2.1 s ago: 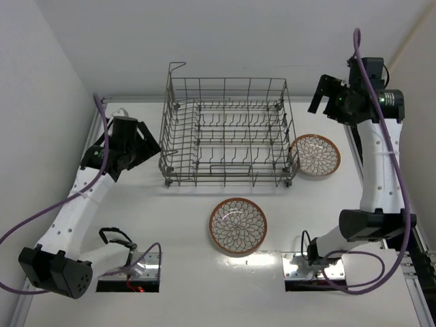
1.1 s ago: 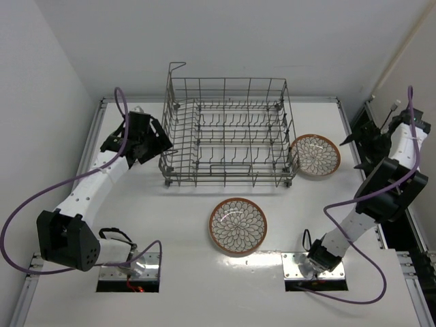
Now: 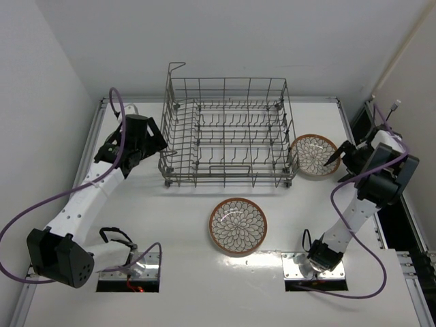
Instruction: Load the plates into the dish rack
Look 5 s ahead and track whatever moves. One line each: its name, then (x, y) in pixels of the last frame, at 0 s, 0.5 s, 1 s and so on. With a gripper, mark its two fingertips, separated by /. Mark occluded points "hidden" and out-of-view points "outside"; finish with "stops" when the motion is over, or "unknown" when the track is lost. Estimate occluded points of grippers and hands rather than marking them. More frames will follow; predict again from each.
brown-rimmed floral plate: (315, 155) (313, 155) (328, 142) (342, 119) (320, 109) (291, 120) (288, 128) (280, 132) (277, 134) (275, 137) (273, 142)
robot's left gripper: (145, 149)/(162, 141) (143, 148)/(161, 140) (142, 148)/(161, 140) (143, 148)/(161, 140) (138, 148)/(157, 140) (121, 143)/(142, 134) (107, 150)/(129, 141) (108, 152)/(130, 143) (110, 153)/(132, 144) (112, 156)/(134, 148) (112, 158)/(134, 149)
robot's right gripper: (326, 166)/(337, 180) (323, 171)/(325, 173) (330, 162)/(330, 163) (370, 126)/(370, 127) (328, 116)/(329, 117) (309, 122)/(310, 122) (306, 124)/(307, 124) (290, 125)/(291, 125) (287, 130)/(288, 130) (285, 134)/(286, 134) (281, 141)/(283, 141)

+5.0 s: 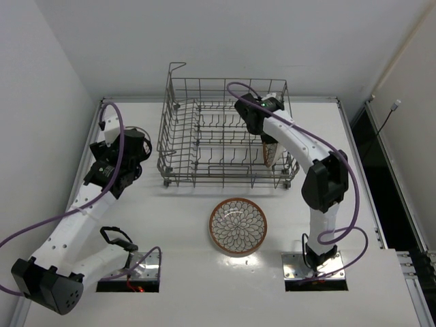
brown-rimmed floral plate: (238, 225) (238, 225) (238, 225) (238, 225) (238, 225) (238, 225) (242, 225) (251, 221) (267, 169) (270, 120) (272, 123)
robot's left gripper: (112, 158)/(134, 149) (113, 160)/(135, 152) (114, 160)/(136, 151) (115, 160)/(137, 152) (118, 161)/(140, 153) stops
robot's right gripper: (281, 141)/(283, 141) (275, 131)/(285, 130) (278, 188)/(284, 188) (266, 218)/(274, 218) (263, 222)/(272, 222) (261, 225)/(270, 226) (257, 227)/(260, 228) (268, 219)/(269, 219) (306, 167)/(307, 167) (288, 113)/(289, 113) (290, 108)/(290, 108)

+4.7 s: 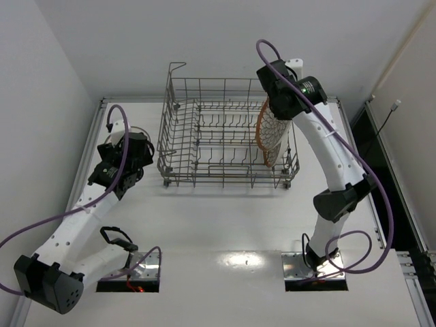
brown-rimmed floral plate: (274, 122) (271, 123) (263, 133) (261, 138) stops
robot's left gripper: (119, 160)/(141, 153) (119, 160)/(141, 153) (117, 160)/(139, 153) (117, 160)/(139, 153) (110, 149)/(135, 140) (123, 128)/(146, 119) (123, 131)/(141, 120) (139, 143)/(156, 133) (143, 144)/(151, 139) (150, 138)/(150, 138) (150, 139)/(152, 137)
robot's right gripper: (291, 114)/(292, 114) (285, 108)/(285, 108) (272, 118)/(272, 118) (269, 134)/(271, 133) (250, 126)/(271, 124) (248, 116)/(276, 116) (247, 135)/(273, 133) (244, 135)/(271, 133) (243, 137)/(270, 136) (243, 140)/(269, 139) (242, 144)/(268, 142)

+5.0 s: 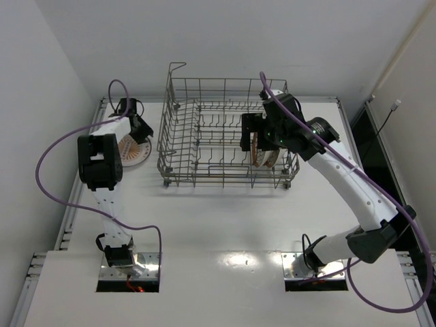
white plate with orange sunburst: (128, 148) (127, 149) (127, 149) (127, 149) (128, 149) (131, 141) (124, 130) (129, 62) (166, 88) (196, 111) (206, 117)
robot's left gripper: (149, 139)/(153, 136) (137, 139)/(147, 129) (101, 157)/(104, 142) (111, 165)/(113, 150) (114, 163)/(116, 149) (119, 154)/(119, 153) (113, 139)/(113, 139) (115, 75)/(115, 75) (152, 102)/(152, 102) (180, 124)/(180, 124) (186, 127)/(186, 127)
robot's right gripper: (242, 144)/(268, 142) (241, 145)/(267, 144) (245, 151)/(270, 150) (246, 154)/(271, 153) (249, 151)/(275, 151) (248, 151)/(274, 151) (244, 148)/(270, 148) (234, 134)/(258, 133) (228, 91)/(240, 100) (222, 102)/(232, 111) (228, 115)/(228, 115)

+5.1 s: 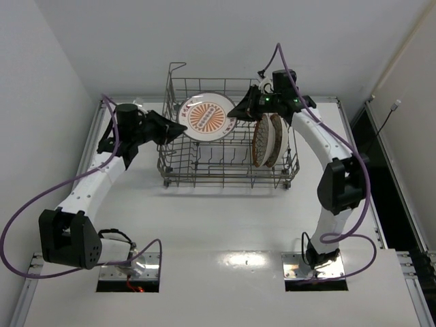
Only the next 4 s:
white plate with orange sunburst: (207, 117) (229, 90) (279, 106) (272, 119) (261, 128) (255, 133) (253, 140) stops
robot's left gripper: (187, 128)/(187, 127) (187, 125)/(190, 111) (187, 127)/(191, 114) (186, 134)/(191, 120) stops
robot's right gripper: (229, 116)/(229, 116) (254, 89)/(254, 89) (300, 106)/(300, 106) (288, 115)/(288, 115) (272, 119)/(272, 119) (262, 124)/(262, 124) (257, 132)/(258, 132) (245, 120)/(271, 117) (265, 115)/(295, 113)

